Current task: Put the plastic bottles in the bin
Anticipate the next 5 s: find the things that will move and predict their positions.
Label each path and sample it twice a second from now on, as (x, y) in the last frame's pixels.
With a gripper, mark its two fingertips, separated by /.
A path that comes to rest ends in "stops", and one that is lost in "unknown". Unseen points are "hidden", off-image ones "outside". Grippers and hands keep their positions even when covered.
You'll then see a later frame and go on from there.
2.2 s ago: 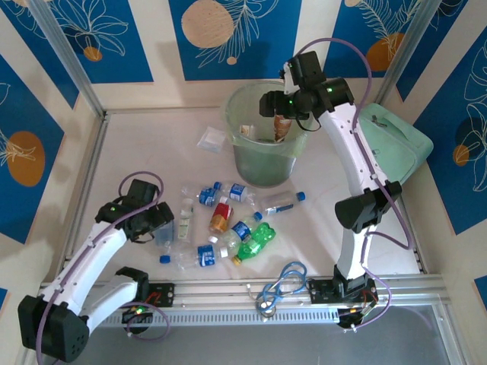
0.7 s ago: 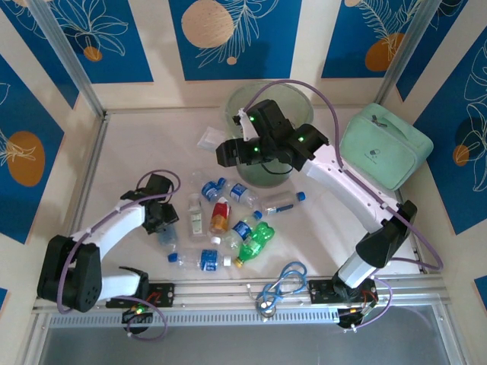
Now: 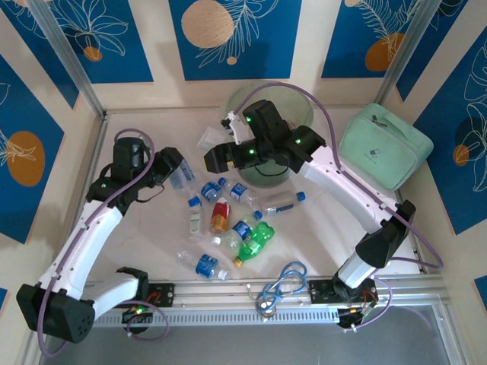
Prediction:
clear bottle with blue cap: (183, 180) (198, 162) (198, 160) (198, 159) (219, 124) (247, 101) hidden hidden hidden hidden hidden
robot's left gripper: (171, 166)/(179, 157) (189, 156)/(193, 145) (192, 153)/(196, 142) (189, 159)/(197, 138) (165, 161)/(179, 142) (159, 196)/(177, 177) (158, 206)/(176, 187) (156, 219)/(173, 200) (153, 245)/(168, 225) (147, 236)/(165, 215) (138, 228)/(152, 205)
robot's right gripper: (206, 165)/(225, 161) (194, 178)/(216, 168) (191, 177)/(211, 167) (193, 174)/(207, 167) (209, 138)/(224, 132) (243, 109)/(258, 108) (250, 109)/(270, 108) (240, 110)/(261, 107) (206, 169)/(224, 159) (198, 249)/(213, 234) (194, 267)/(209, 249)

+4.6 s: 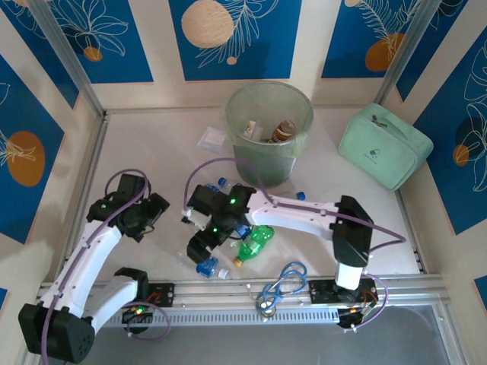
blue-label bottle with white cap: (204, 264) (204, 264) (203, 264) (202, 247) (210, 187) (249, 106) (261, 112) (258, 134) stops
robot's left gripper: (145, 229)/(163, 208) (137, 229)/(151, 207) (140, 231)/(153, 209) (139, 229)/(153, 208) (147, 205)/(162, 187) (165, 199)/(182, 184) (167, 197)/(185, 182) (169, 194)/(187, 179) (177, 192)/(195, 176) (181, 184)/(199, 171) (186, 187)/(203, 174)
robot's right gripper: (197, 256)/(212, 240) (194, 270)/(208, 251) (201, 271)/(213, 254) (197, 256)/(209, 242) (198, 193)/(213, 185) (240, 100)/(256, 103) (254, 103)/(271, 110) (256, 100)/(275, 109) (242, 120)/(264, 122) (230, 153)/(251, 152) (232, 155)/(253, 154)

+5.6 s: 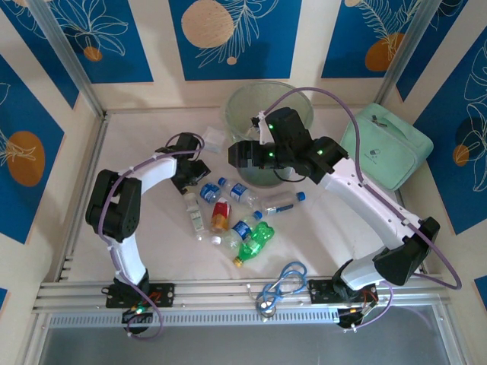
blue-label bottle with white cap: (207, 191) (207, 186) (206, 181) (208, 173) (213, 162) (217, 162) (230, 149) (249, 126) (266, 109) (273, 110) (265, 137)
robot's left gripper: (190, 188)/(205, 176) (191, 185)/(204, 175) (192, 183)/(203, 175) (190, 162)/(201, 153) (204, 144)/(213, 137) (212, 144)/(222, 140) (211, 145)/(222, 140) (200, 134)/(218, 124) (205, 139)/(217, 127) (199, 159)/(214, 146) (194, 167)/(210, 154)
robot's right gripper: (231, 156)/(253, 155) (233, 154)/(255, 154) (235, 154)/(257, 154) (234, 157)/(254, 157) (219, 163)/(242, 161) (211, 167)/(232, 162) (212, 167)/(228, 163) (226, 154)/(240, 152) (261, 101)/(274, 106) (267, 105)/(283, 112) (268, 101)/(288, 109)

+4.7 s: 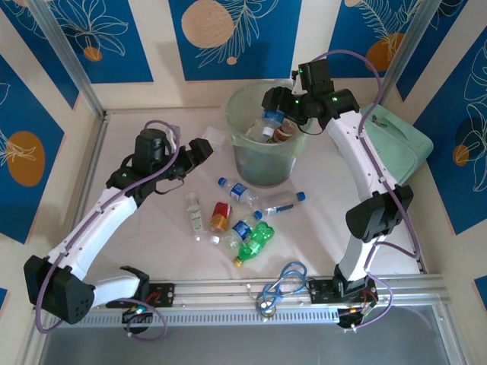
blue-label bottle with white cap: (275, 110) (265, 137) stops
Pepsi bottle with blue cap: (240, 193) (240, 193) (240, 193) (240, 193) (240, 193) (240, 194) (240, 192) (232, 185) (227, 173) (223, 157) (223, 148)
robot's left gripper: (197, 162)/(212, 149) (194, 170)/(210, 157) (202, 182)/(214, 170) (214, 183)/(223, 174) (216, 188)/(227, 177) (217, 191)/(226, 184) (219, 190)/(225, 185) (211, 173)/(217, 168) (203, 153)/(209, 150) (206, 129)/(210, 127) (209, 122)/(212, 120)
robot's right gripper: (267, 104)/(286, 112) (268, 99)/(288, 107) (258, 128)/(277, 131) (245, 164)/(264, 164) (244, 162)/(263, 162) (245, 164)/(264, 163) (247, 164)/(266, 163) (249, 162)/(268, 162) (232, 159)/(254, 159) (224, 160)/(244, 162) (224, 160)/(238, 162)

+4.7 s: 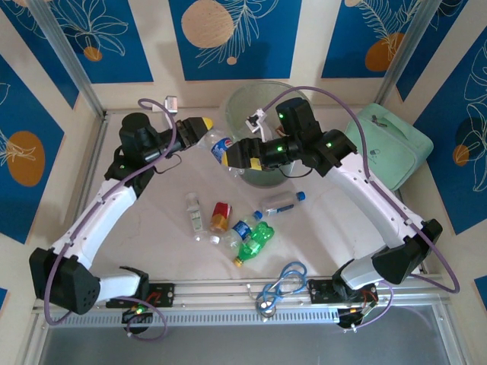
Pepsi bottle with blue cap: (222, 150) (223, 147) (232, 134) (245, 117) (248, 120) (252, 123) (250, 124) stops
clear bottle with white and green label: (196, 217) (196, 217) (196, 217) (196, 217) (196, 217) (196, 217) (196, 217) (195, 217) (195, 216) (197, 203) (210, 162)
robot's left gripper: (207, 124)/(210, 122) (210, 121)/(212, 118) (205, 123)/(214, 114) (178, 144)/(194, 131) (170, 192)/(189, 178) (175, 207)/(196, 196) (178, 213)/(198, 204) (183, 206)/(201, 199) (187, 205)/(197, 202) (186, 189)/(195, 185) (204, 131)/(207, 126)
robot's right gripper: (224, 161)/(241, 163) (224, 161)/(237, 162) (227, 157)/(239, 159) (251, 117)/(265, 120) (263, 120)/(286, 122) (253, 120)/(276, 119) (231, 161)/(252, 158) (227, 168)/(248, 166) (227, 170)/(248, 168) (226, 166)/(246, 167) (229, 149)/(244, 152)

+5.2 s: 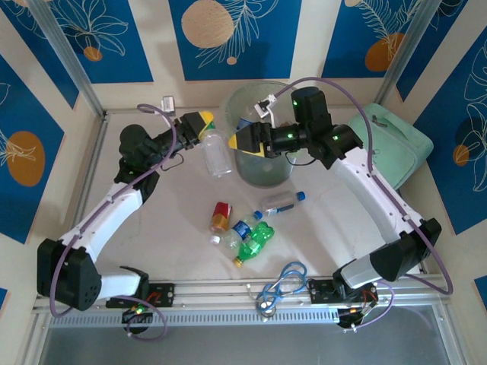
clear bottle with white and green label: (215, 145) (215, 143) (214, 142) (222, 132) (264, 93) (276, 118) (276, 126) stops
red-label amber bottle: (220, 221) (220, 221) (220, 221) (220, 221) (220, 221) (220, 221) (220, 221) (220, 221) (220, 221) (221, 221) (216, 211)
robot's left gripper: (211, 120)/(211, 116) (214, 115)/(211, 111) (214, 114)/(211, 111) (212, 122)/(210, 110) (173, 145)/(185, 133) (189, 179)/(205, 170) (187, 194)/(208, 188) (203, 211)/(224, 209) (212, 203)/(234, 204) (213, 209)/(233, 213) (209, 201)/(224, 202)
robot's right gripper: (229, 145)/(242, 149) (212, 148)/(222, 150) (211, 148)/(218, 150) (215, 144)/(222, 146) (263, 95)/(271, 101) (273, 112)/(288, 117) (272, 110)/(292, 115) (258, 126)/(279, 125) (250, 149)/(271, 151) stops

